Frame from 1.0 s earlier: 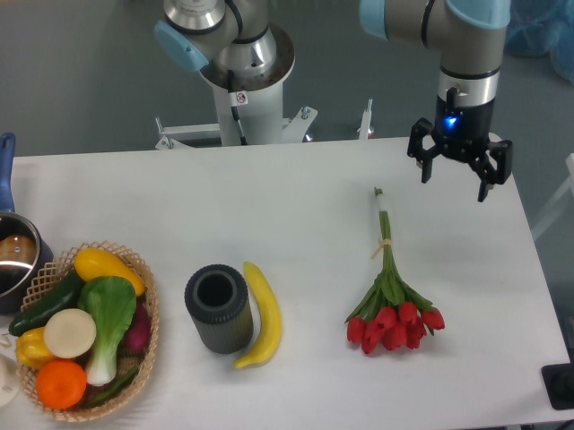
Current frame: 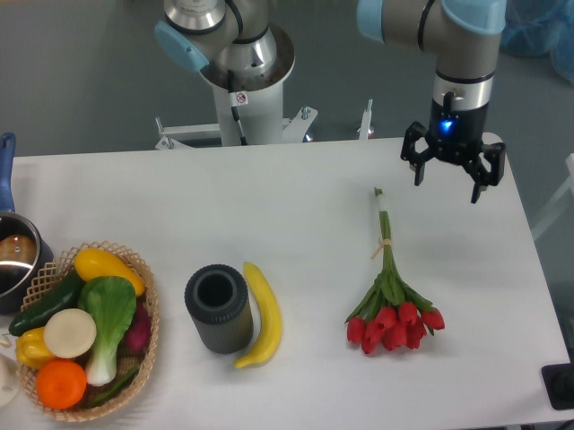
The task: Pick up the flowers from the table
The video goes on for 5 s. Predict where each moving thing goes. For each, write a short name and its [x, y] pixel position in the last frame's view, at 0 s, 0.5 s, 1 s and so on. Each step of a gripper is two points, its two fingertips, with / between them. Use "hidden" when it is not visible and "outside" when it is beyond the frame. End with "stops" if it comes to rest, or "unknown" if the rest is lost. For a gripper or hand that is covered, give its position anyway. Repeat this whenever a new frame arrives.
gripper: [472, 198]/[421, 183] [448, 212]/[398, 197] [424, 233]/[377, 217] [418, 251]/[374, 234] [411, 263]/[368, 246] [407, 272]/[366, 256] [401, 271]/[370, 259] [396, 270]/[374, 262] [393, 269]/[379, 263] [398, 265]/[384, 260] [408, 261]/[394, 257]

